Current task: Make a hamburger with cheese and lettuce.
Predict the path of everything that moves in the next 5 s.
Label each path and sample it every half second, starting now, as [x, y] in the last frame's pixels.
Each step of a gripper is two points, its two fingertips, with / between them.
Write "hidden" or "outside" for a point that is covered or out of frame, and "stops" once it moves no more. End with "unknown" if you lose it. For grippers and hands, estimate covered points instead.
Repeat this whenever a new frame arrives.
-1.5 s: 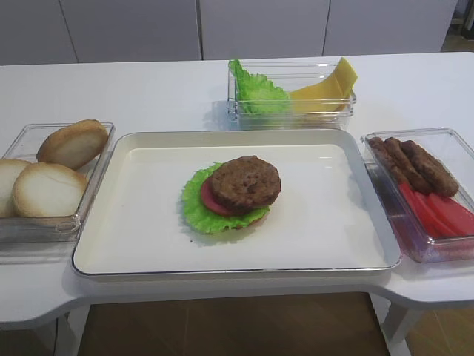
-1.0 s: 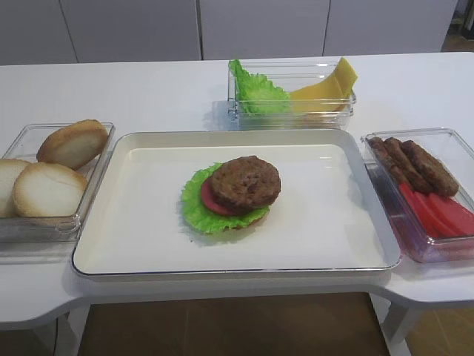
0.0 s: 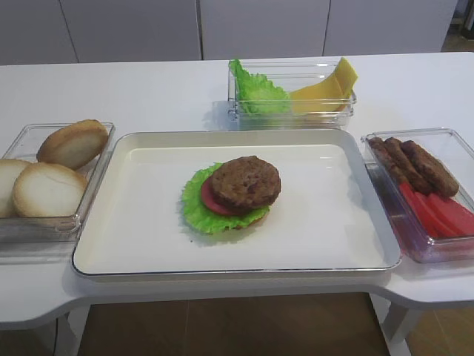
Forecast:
robot's right gripper: outside outside outside [430, 15]/[463, 21] [370, 35]/[395, 41] [348, 63]/[368, 68] [345, 63]/[358, 67] [344, 69]/[354, 72] [346, 69]/[351, 70] [347, 70]/[349, 71] [347, 62]/[348, 63]

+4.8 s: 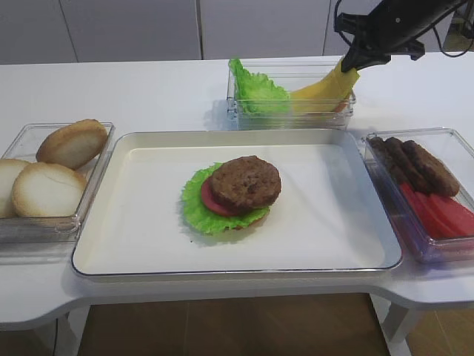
yellow cheese slice: [335, 85] [339, 72] [343, 59] [346, 47] [342, 54] [341, 70] [343, 79] [340, 85] [339, 87] [340, 86] [343, 80]
robot's right gripper: [346, 68]/[348, 69] [347, 54]/[349, 55] [349, 38]/[351, 38] [355, 20]/[356, 21] [353, 17]/[355, 18] [346, 53]/[348, 53] [357, 58]/[359, 58] [353, 60]/[362, 61] [353, 63]/[363, 65] [357, 65]/[359, 65] [357, 58]/[358, 58]

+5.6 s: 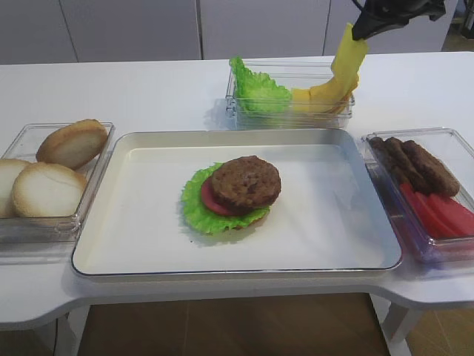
yellow cheese slice: [349, 57] [351, 41] [359, 18] [350, 31] [342, 56] [334, 81] [286, 113] [237, 145] [210, 166] [216, 169] [223, 172]
robot's right gripper: [357, 36]/[359, 36] [360, 17]/[361, 18] outside outside [374, 5]/[376, 5] [343, 42]/[345, 43] [246, 78]/[248, 79] [213, 122]/[215, 123] [211, 132]/[213, 132] [214, 140]/[216, 140] [223, 141]/[224, 141]

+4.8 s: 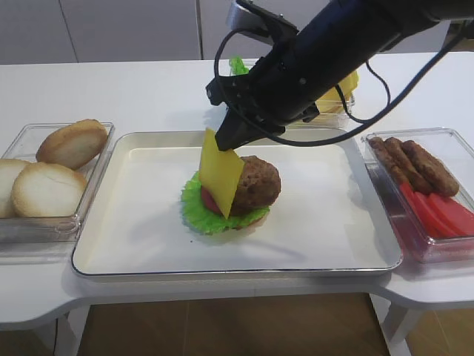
yellow cheese slice: [221, 172] [226, 172] [232, 172] [238, 171] [237, 176] [243, 176] [241, 180] stops
robot's right gripper: [221, 142]/[223, 142] [229, 142]/[231, 142] [238, 142]/[240, 141] [250, 143]/[252, 143] [250, 150]/[252, 150] [259, 150]/[261, 150] [258, 161]/[260, 160] [261, 162]/[265, 161] [259, 164]/[272, 161] [260, 166]/[281, 161] [297, 158]/[319, 151]

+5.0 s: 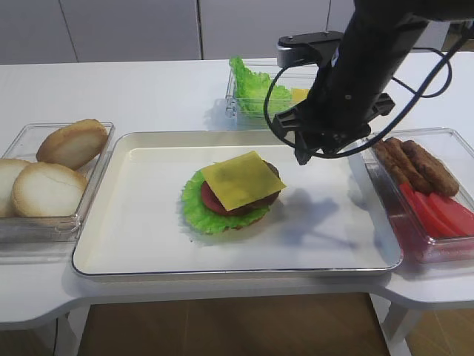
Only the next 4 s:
robot's right gripper: [301, 158]/[323, 152] [367, 133]/[392, 130] [421, 138]/[450, 135] outside outside stops

